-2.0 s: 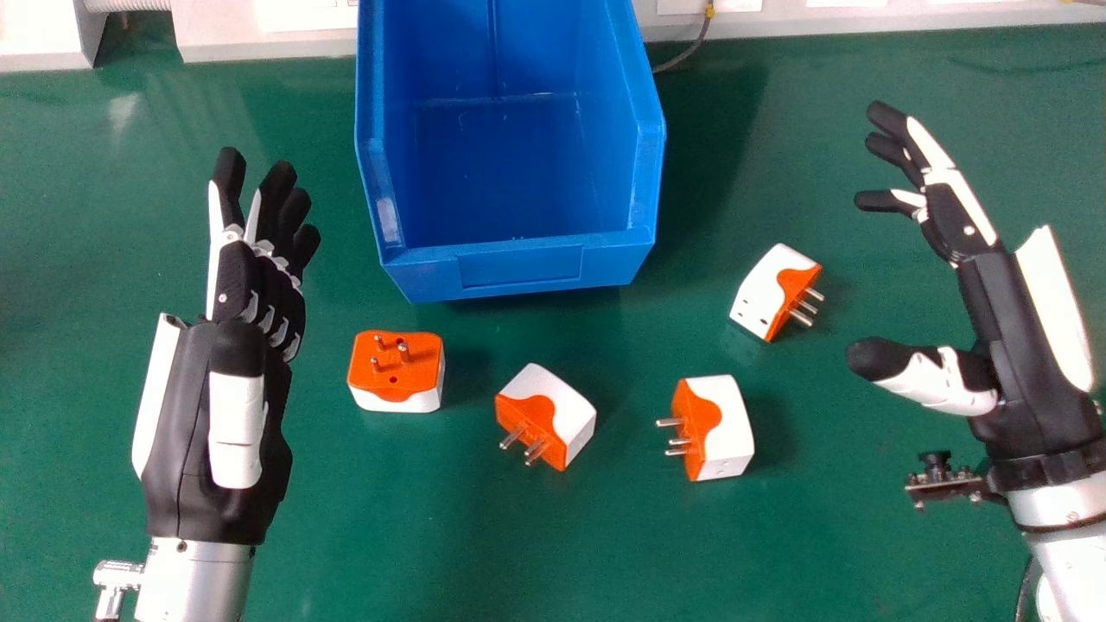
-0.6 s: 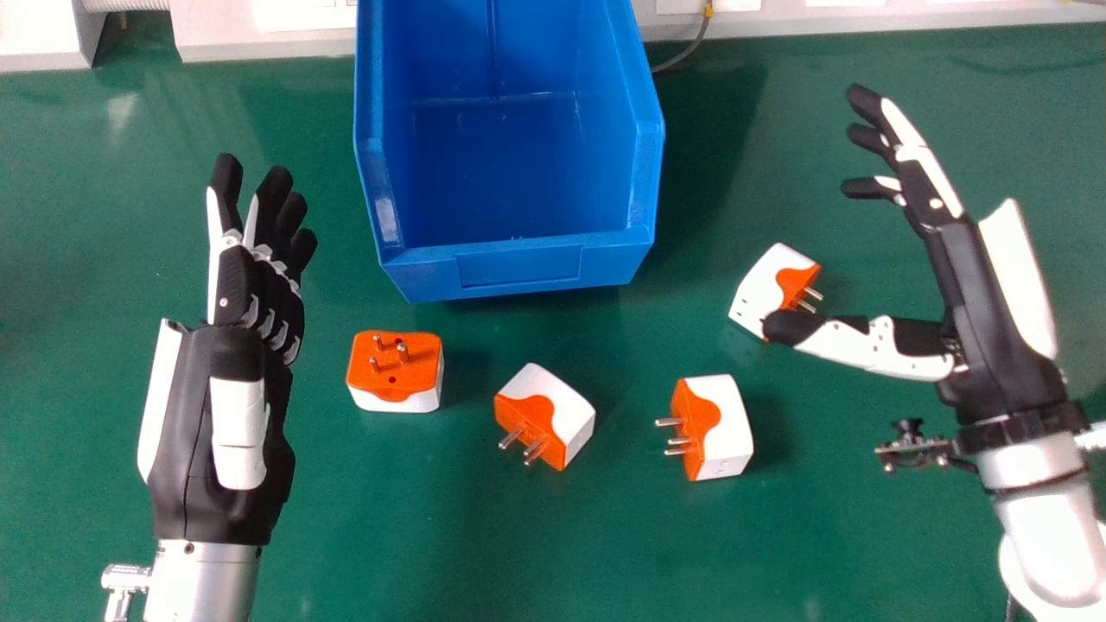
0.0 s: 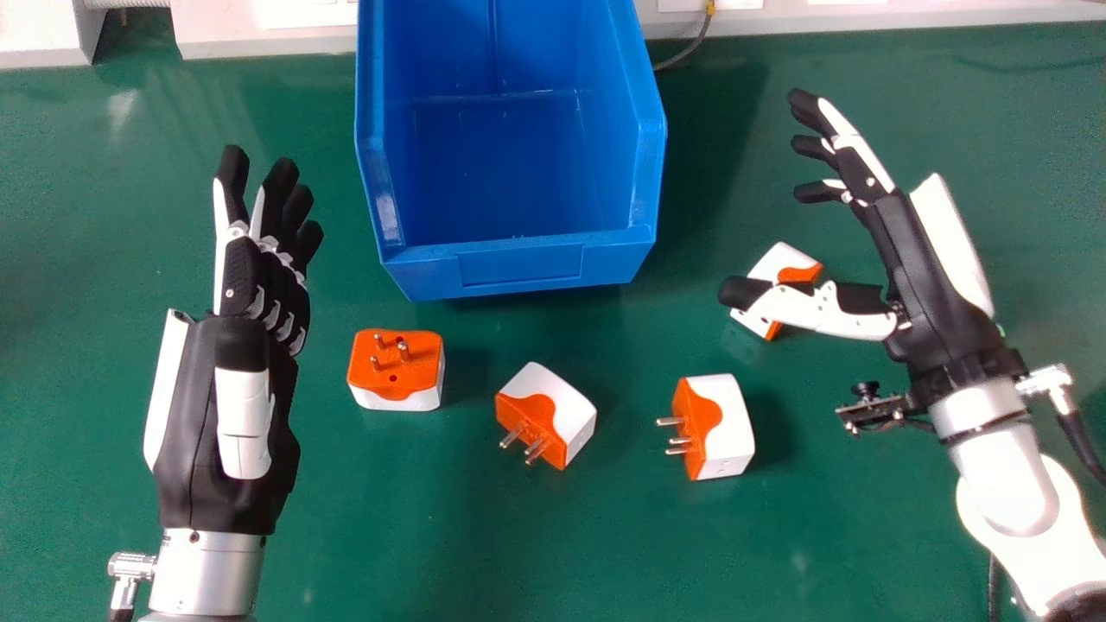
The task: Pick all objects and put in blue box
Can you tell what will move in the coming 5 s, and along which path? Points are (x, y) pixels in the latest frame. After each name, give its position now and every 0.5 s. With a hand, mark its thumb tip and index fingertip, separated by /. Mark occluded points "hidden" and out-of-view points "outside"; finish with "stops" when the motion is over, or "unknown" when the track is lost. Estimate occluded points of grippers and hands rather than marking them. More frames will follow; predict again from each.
right robot hand: (722, 290)/(791, 97) (705, 292)/(771, 114) (717, 311)/(778, 128) (717, 332)/(776, 143) (726, 351)/(786, 166) (733, 356)/(799, 175) (732, 353)/(803, 174) (731, 352)/(808, 174) (730, 358)/(802, 186) (706, 349)/(780, 184) (703, 349)/(775, 181)

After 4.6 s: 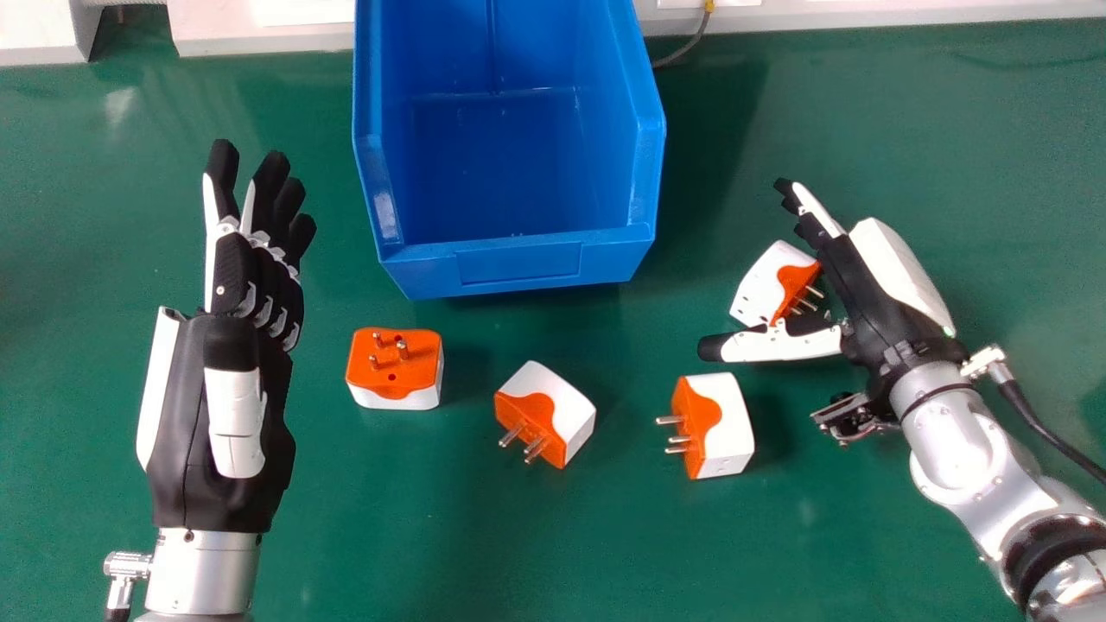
white and orange plug adapter: (776, 290) (776, 290) (776, 290) (776, 290) (776, 290) (781, 299) (785, 305) (781, 278) (774, 232) (767, 187) (757, 121)
right robot hand: (702, 347)/(776, 183) (704, 349)/(774, 181) (706, 352)/(773, 179) (717, 360)/(767, 183) (731, 354)/(763, 202) (737, 337)/(763, 225) (737, 330)/(764, 237) (733, 303)/(766, 209) (727, 259)/(769, 158) (721, 214)/(772, 107) (714, 162)/(769, 26)

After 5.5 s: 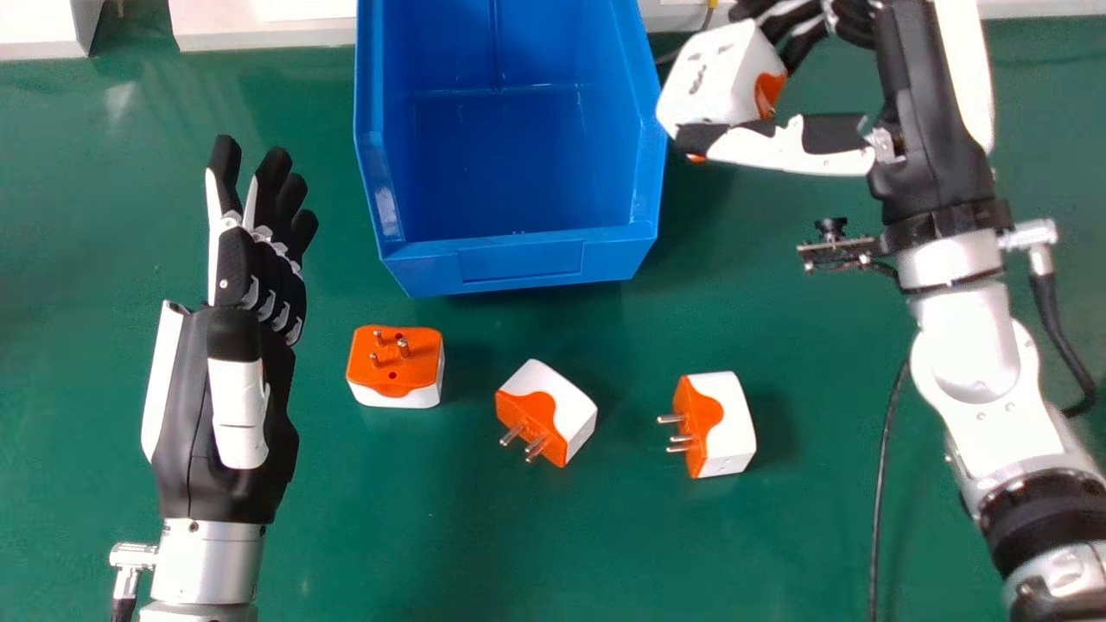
white and orange plug adapter: (721, 88) (679, 66) (610, 60) (546, 59) (513, 64) (520, 64) (520, 72) (512, 92) (504, 112) stops
left robot hand: (232, 313)/(226, 138) (237, 313)/(230, 138) (242, 311)/(237, 140) (245, 308)/(242, 135) (256, 309)/(257, 138) stops
right robot hand: (677, 136)/(731, 9) (636, 116)/(688, 0) (570, 105)/(613, 0) (505, 102)/(546, 0) (472, 112)/(508, 0) (474, 109)/(511, 0) (475, 112)/(514, 1) (474, 125)/(515, 4) (474, 137)/(516, 6) (479, 119)/(524, 0) (520, 95)/(589, 0)

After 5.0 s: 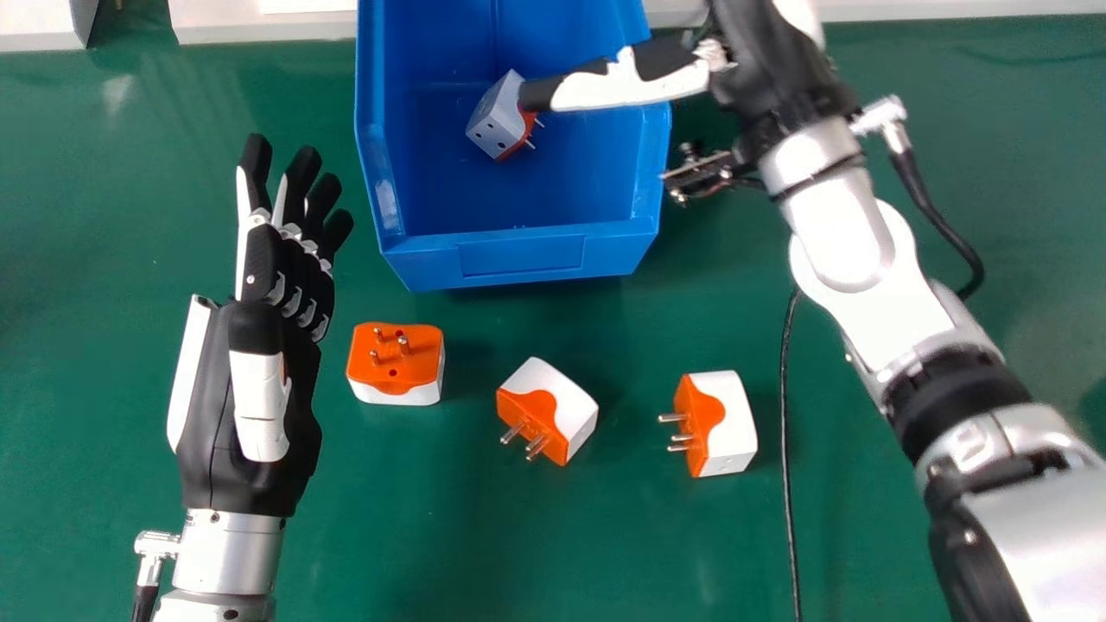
right robot hand: (520, 95)/(589, 0) (618, 145)/(675, 0) (686, 226)/(738, 31) (724, 343)/(778, 130) (747, 453)/(793, 261) (762, 480)/(810, 257) (726, 505)/(764, 263) (681, 499)/(719, 257) (646, 506)/(669, 268) (645, 516)/(650, 283) (653, 527)/(638, 297)

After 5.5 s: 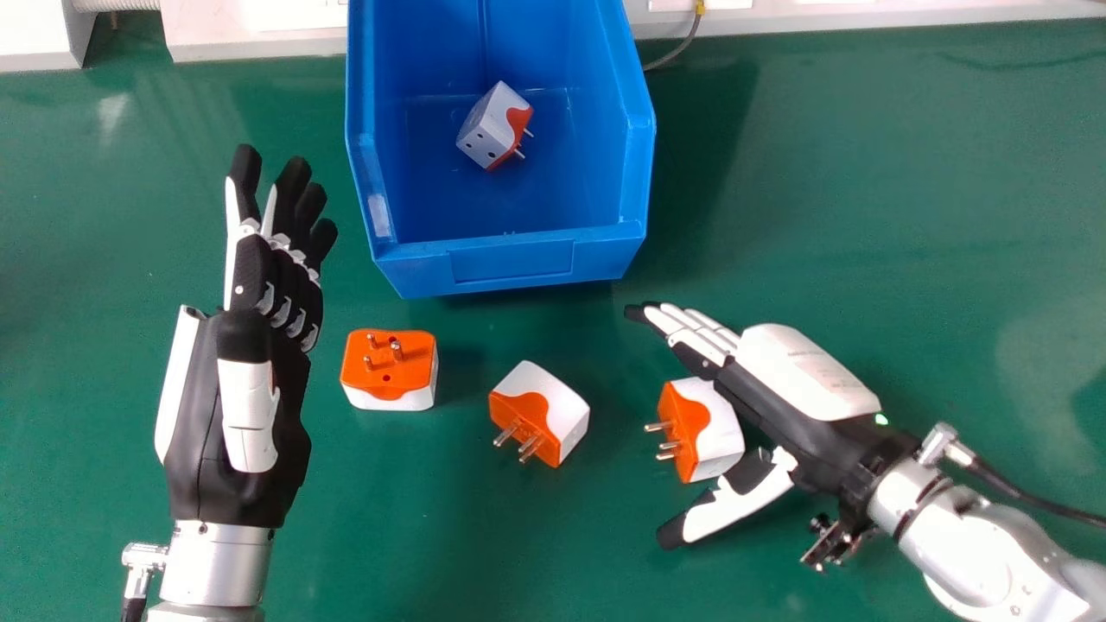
white and orange plug adapter: (700, 428) (703, 427) (706, 426) (709, 422) (711, 419) (717, 378) (714, 298) (702, 209) (645, 115) (580, 79) (545, 83)
left robot hand: (242, 316)/(247, 149) (241, 315)/(245, 147) (242, 316)/(245, 147) (240, 317)/(243, 148) (238, 318)/(242, 149) (238, 318)/(243, 149) (245, 316)/(250, 147) (257, 313)/(261, 145) (262, 312)/(268, 146) (269, 311)/(276, 146) (273, 311)/(282, 147)
right robot hand: (660, 537)/(627, 311) (670, 528)/(628, 305) (679, 510)/(634, 324) (682, 494)/(649, 361) (682, 487)/(661, 378) (682, 446)/(672, 330) (667, 373)/(671, 239) (644, 295)/(661, 142) (585, 206)/(602, 41) (524, 163)/(534, 9) (493, 161)/(497, 27)

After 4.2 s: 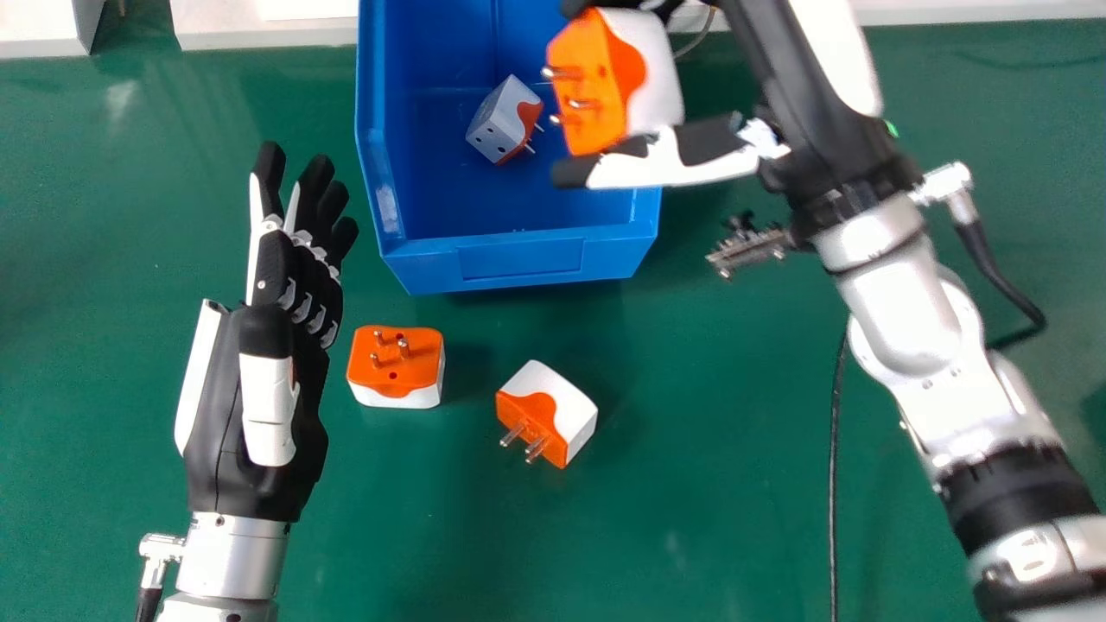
white and orange plug adapter: (505, 121) (505, 121) (505, 121) (505, 121) (505, 121) (460, 115) (442, 112) stops
white and orange plug adapter: (613, 81) (558, 78) (536, 86) (536, 79) (534, 83) (528, 83) stops
left robot hand: (264, 311)/(271, 145) (271, 311)/(280, 147) (275, 311)/(283, 147) (288, 310)/(301, 144) (289, 308)/(301, 143) (286, 306)/(298, 143) (287, 308)/(301, 142) (284, 309)/(297, 144) (280, 312)/(290, 149) stops
right robot hand: (555, 173)/(569, 5) (503, 157)/(512, 12) (486, 164)/(487, 36) (490, 154)/(489, 32) (489, 159)/(487, 40) (479, 181)/(493, 15) (465, 195)/(506, 10) (540, 248)/(548, 17) (601, 335)/(599, 80) (628, 434)/(622, 184) (622, 517)/(601, 278)

